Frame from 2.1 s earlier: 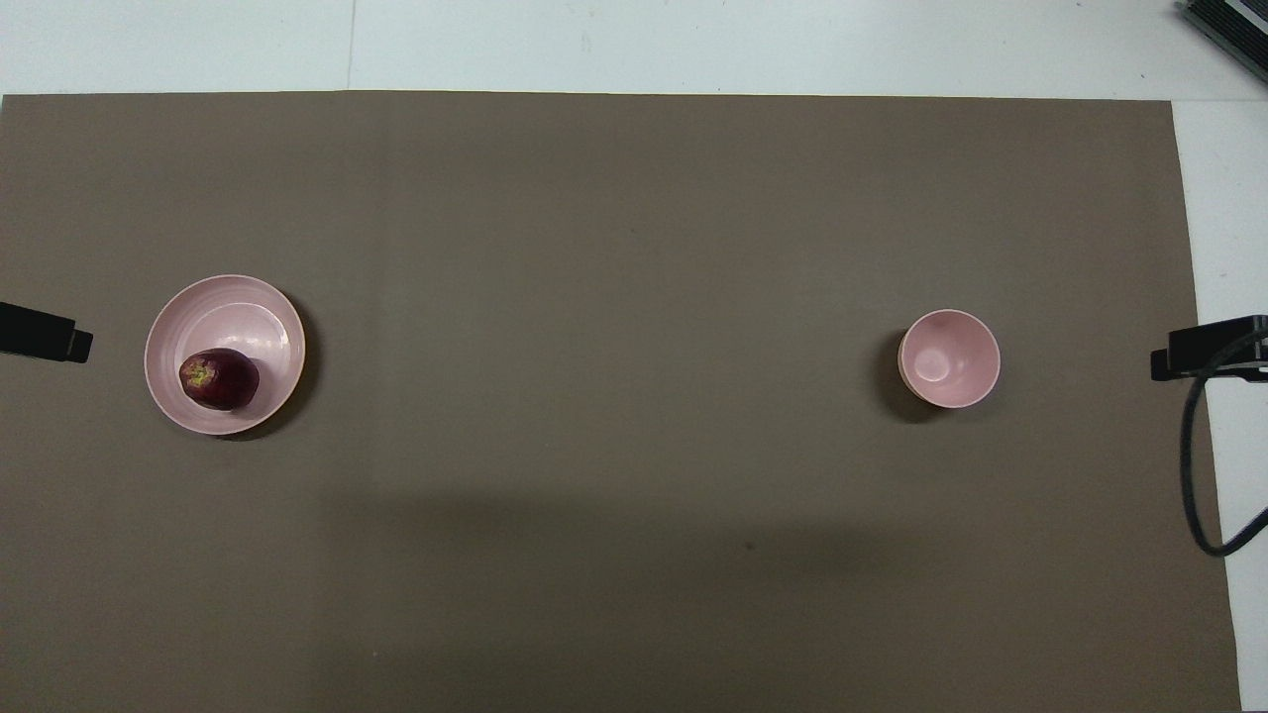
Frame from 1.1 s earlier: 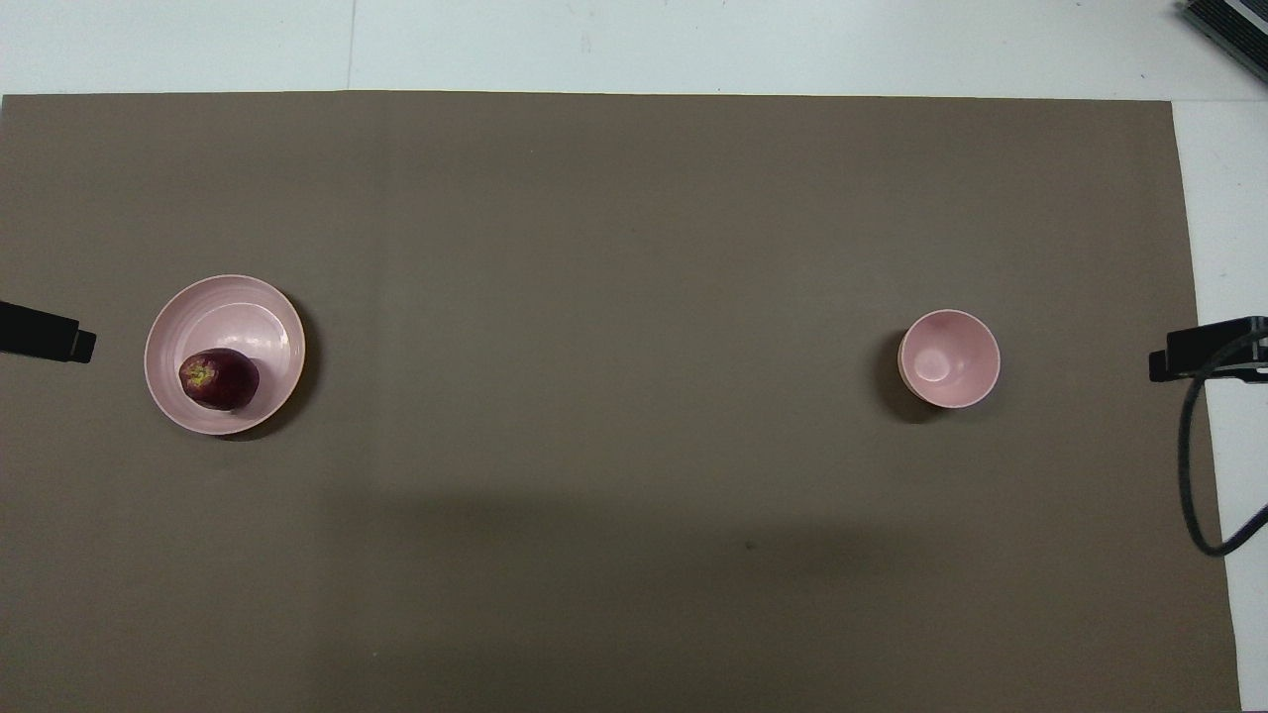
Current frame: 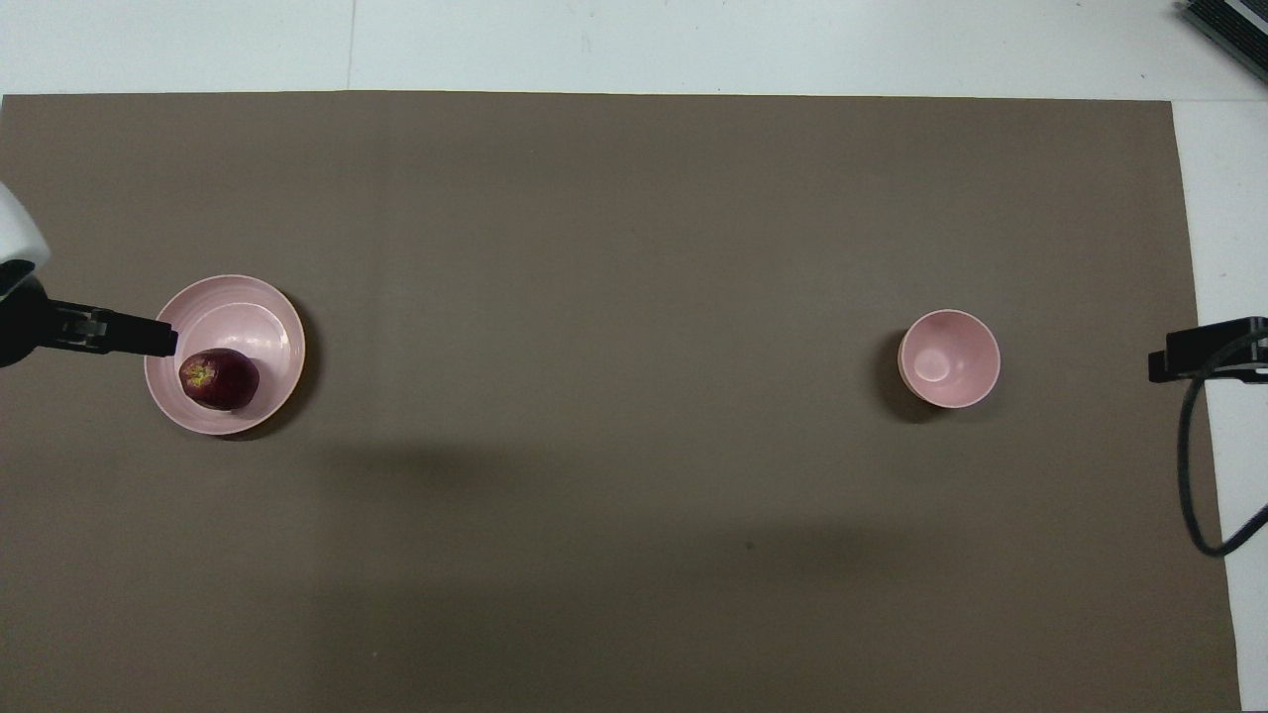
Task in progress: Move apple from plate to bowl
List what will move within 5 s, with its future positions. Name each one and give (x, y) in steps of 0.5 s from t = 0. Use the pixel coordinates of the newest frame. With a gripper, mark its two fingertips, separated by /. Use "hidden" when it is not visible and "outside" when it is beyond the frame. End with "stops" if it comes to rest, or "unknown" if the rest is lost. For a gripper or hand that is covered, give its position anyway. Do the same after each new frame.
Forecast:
dark red apple: (218, 378) (218, 378) (218, 378) (218, 378) (218, 378) (217, 379) (215, 377) (219, 358) (319, 349) (412, 333) (477, 316)
robot's left gripper: (167, 340)/(69, 329) (207, 346)/(124, 342) (229, 352)/(154, 350) (243, 367)/(170, 363) (247, 365)/(174, 360) (259, 368)/(192, 364) (238, 365)/(189, 361) (224, 338)/(173, 338) (337, 329)/(298, 335) (429, 310)/(397, 322) (485, 274)/(453, 293)
robot's right gripper: outside/(1160, 368) outside/(1159, 368) outside/(1159, 368) outside/(1159, 368) outside/(1159, 368) (1266, 398)/(1152, 388) (1208, 386)/(1096, 383) (1047, 354)/(952, 342) (863, 332)/(786, 294) (740, 353)/(689, 278) (646, 381)/(620, 291)

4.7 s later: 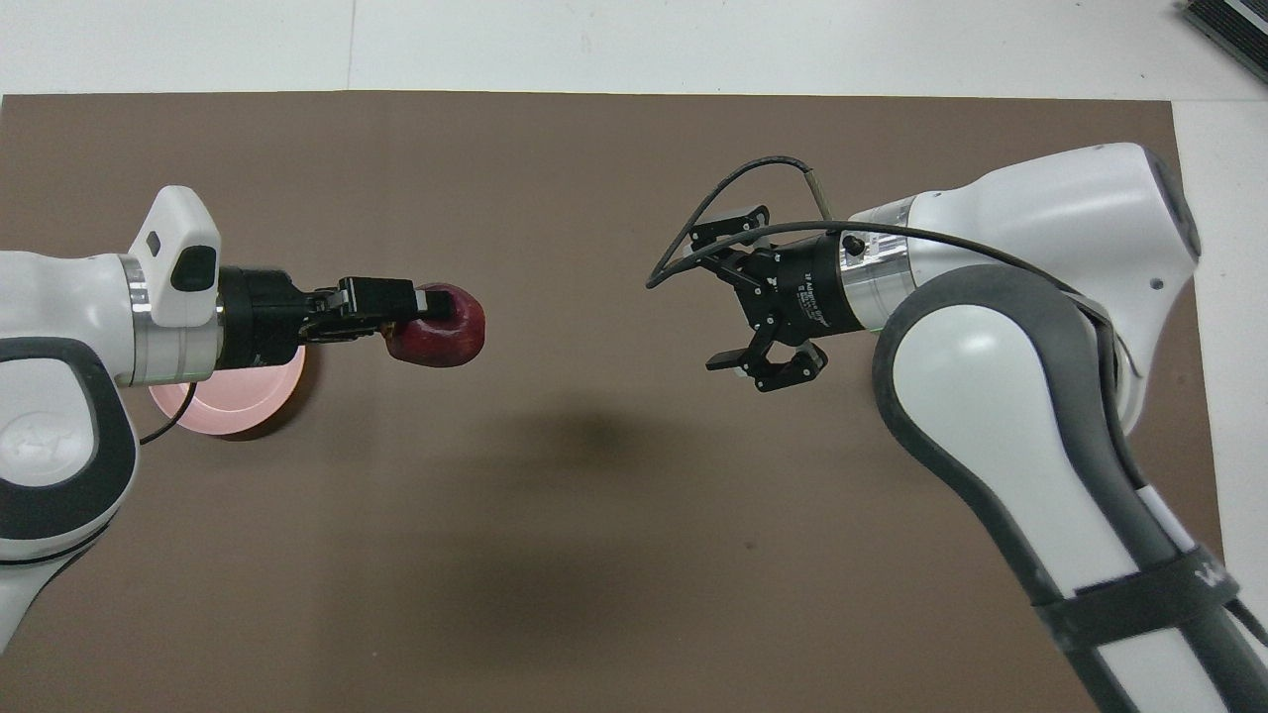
dark red apple: (434, 327) (496, 311) (508, 329) (519, 338) (530, 342) (536, 342) (535, 339) (540, 335) (560, 320) (626, 305) (739, 309)
robot's left gripper: (444, 301)/(413, 315) (507, 280)/(473, 301) (522, 305)/(489, 327) (522, 305)/(489, 329) (540, 312)/(507, 338) (545, 307)/(512, 334) (544, 305)/(511, 334) (553, 299)/(506, 342) (553, 298)/(504, 342) (526, 300)/(468, 335) (466, 344)/(382, 339)
robot's right gripper: (713, 357)/(672, 272) (624, 382)/(605, 287) (624, 365)/(618, 267) (604, 378)/(596, 282) (571, 384)/(565, 288) (562, 389)/(555, 295) (557, 374)/(553, 302) (558, 370)/(553, 301) (582, 352)/(576, 285) (647, 336)/(633, 273) (771, 312)/(739, 265)

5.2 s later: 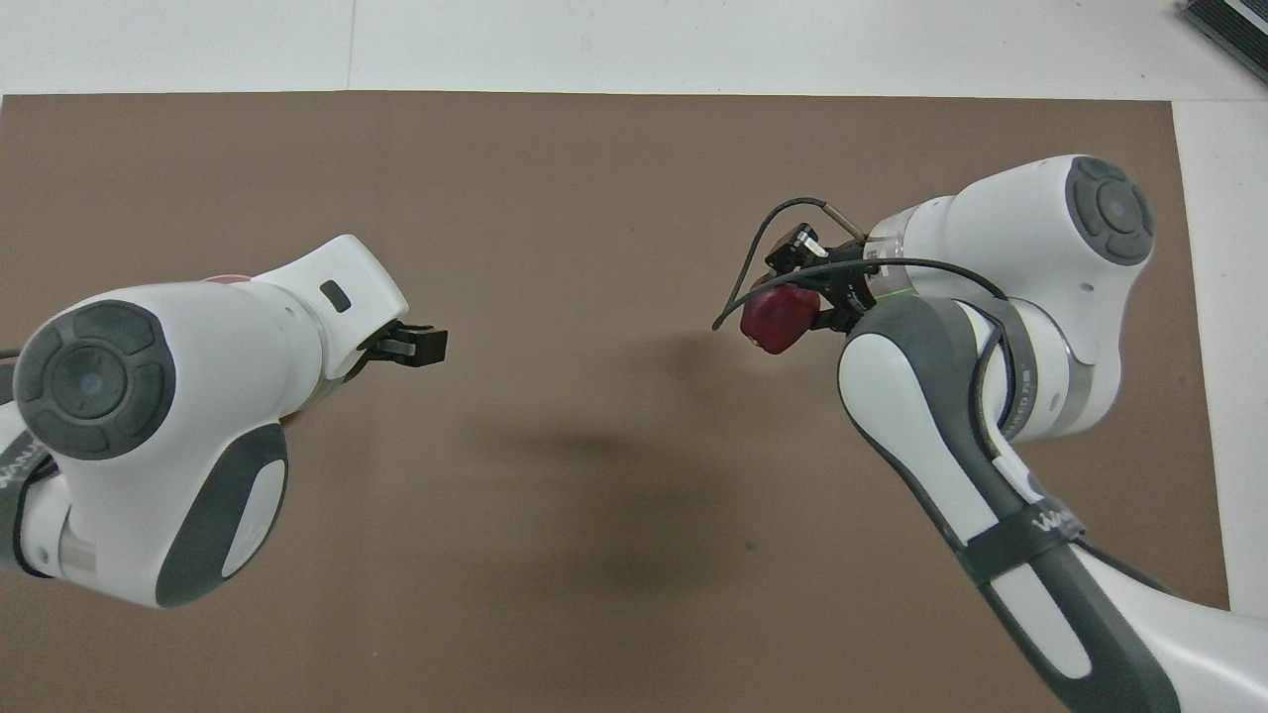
dark red apple: (781, 313) (921, 345) (965, 360) (965, 359) (959, 364) (952, 360) stops
robot's left gripper: (429, 334)/(339, 321) (292, 250)/(188, 232) (151, 225)/(36, 219) (128, 269)/(14, 263) (132, 296)/(16, 288) (126, 298)/(10, 290) (121, 290)/(4, 282) (106, 289)/outside (103, 292)/outside (102, 311)/outside (106, 327)/outside
robot's right gripper: (811, 318)/(770, 280) (976, 337)/(922, 317) (999, 351)/(946, 334) (997, 349)/(946, 335) (988, 352)/(938, 339) (1005, 345)/(934, 326) (1088, 315)/(1001, 297) (1237, 360)/(1120, 349) (1259, 384)/(1139, 377) stops

